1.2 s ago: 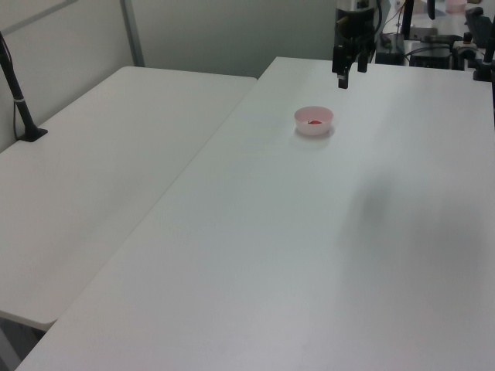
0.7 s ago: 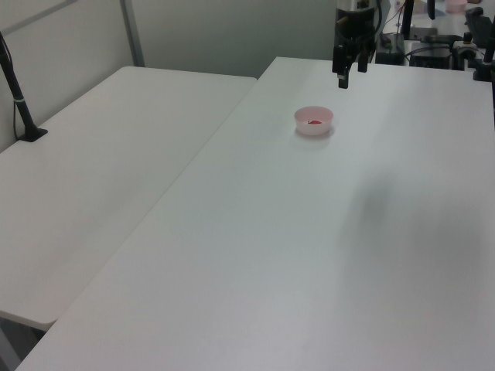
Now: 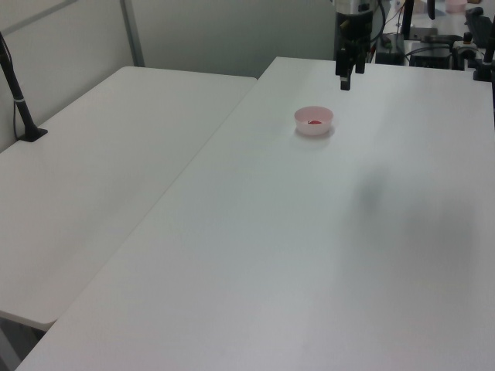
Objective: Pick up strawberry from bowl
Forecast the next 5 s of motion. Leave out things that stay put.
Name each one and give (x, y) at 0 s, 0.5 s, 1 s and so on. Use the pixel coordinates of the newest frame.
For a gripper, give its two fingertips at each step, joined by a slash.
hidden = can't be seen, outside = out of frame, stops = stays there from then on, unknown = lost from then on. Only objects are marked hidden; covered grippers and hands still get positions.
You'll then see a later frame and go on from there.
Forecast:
gripper: (359, 74)/(346, 89) (341, 78)/(330, 93) (330, 88)/(326, 104) (323, 96)/(321, 111) (318, 107)/(317, 120) (318, 115)/(317, 127) (314, 121)/(314, 131) (312, 121)/(311, 126) (311, 113)/(309, 122) (323, 108)/(317, 119) (328, 112)/(320, 121)

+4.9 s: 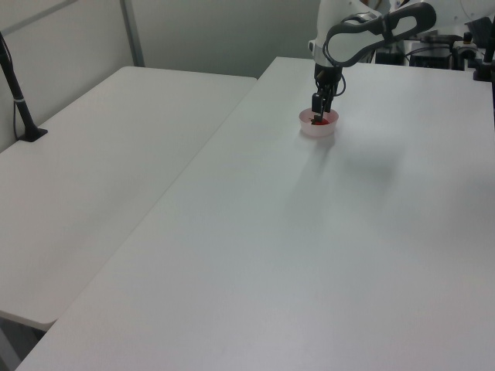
red strawberry: (320, 124) (321, 123) (322, 123) (322, 123) (322, 116) (344, 97) (369, 98) (378, 104) stops
gripper: (327, 112)/(319, 121) (332, 115)/(324, 125) (328, 118)/(319, 127) (325, 124)/(319, 130) (323, 113)/(316, 119) (343, 95)/(338, 101) (376, 94)/(376, 100) (378, 103)/(377, 110) (368, 85)/(364, 100) (349, 79)/(337, 93) (354, 75)/(339, 90)

